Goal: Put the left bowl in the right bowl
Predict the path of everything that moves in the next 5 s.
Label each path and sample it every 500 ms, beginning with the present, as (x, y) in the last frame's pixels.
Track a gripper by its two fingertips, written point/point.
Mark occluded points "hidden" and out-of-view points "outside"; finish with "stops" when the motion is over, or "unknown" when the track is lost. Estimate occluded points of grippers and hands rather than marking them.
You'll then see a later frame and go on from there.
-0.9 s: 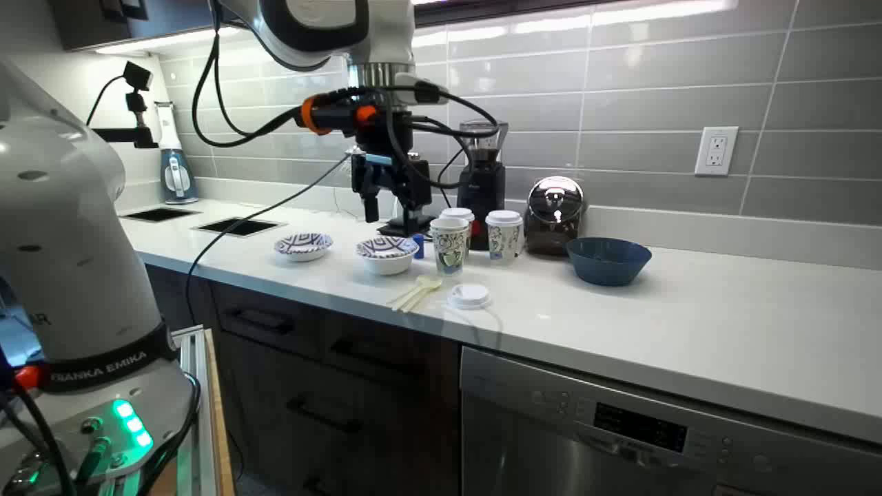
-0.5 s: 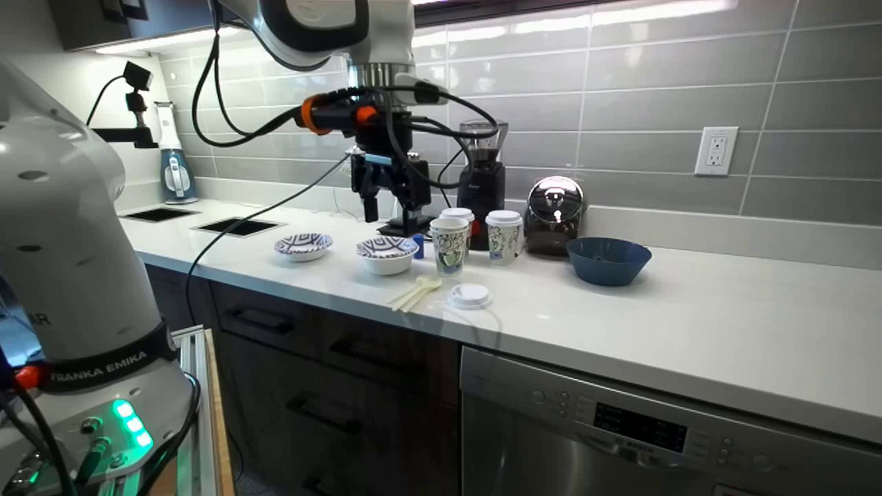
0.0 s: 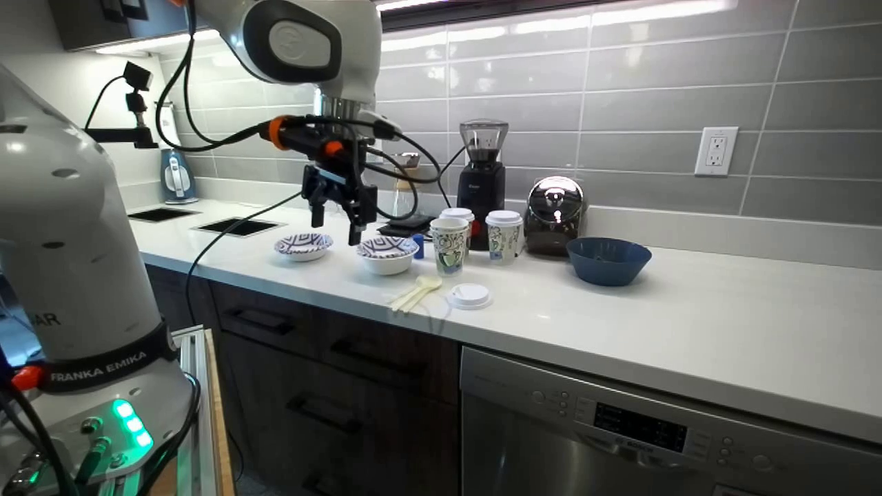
white bowl with blue pattern: (303, 247) (303, 247) (303, 247) (303, 247) (303, 247) (303, 247) (303, 247) (303, 247) (302, 248) (310, 244) (326, 218)
gripper: (355, 244)/(321, 228) (324, 225)/(295, 209) (317, 227)/(294, 213) (310, 239)/(287, 226) (310, 239)/(287, 226) (309, 244)/(287, 231) (315, 249)/(295, 236) (323, 256)/(306, 242) (325, 256)/(317, 250) (326, 248)/(325, 247) (337, 224)/(336, 223)

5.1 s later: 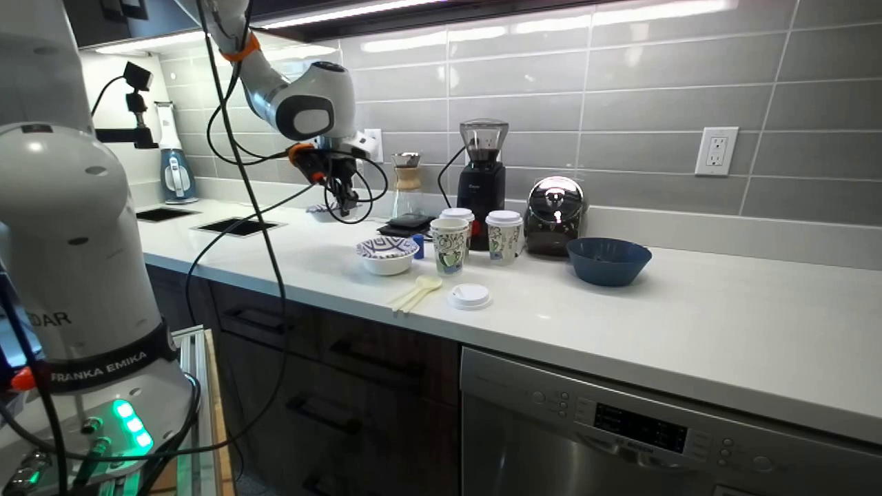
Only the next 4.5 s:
white bowl with blue pattern: (331, 211) (362, 213) (387, 217) (378, 230) (377, 233) (381, 241) (384, 248) stops
gripper: (345, 215)/(344, 215) (383, 202)/(382, 201) (393, 221)/(393, 220) (386, 231)/(386, 231) (384, 232)/(384, 231) (388, 237)/(386, 232) (388, 229)/(379, 220) (385, 207)/(371, 205) (387, 211)/(372, 208) (393, 193)/(371, 183)

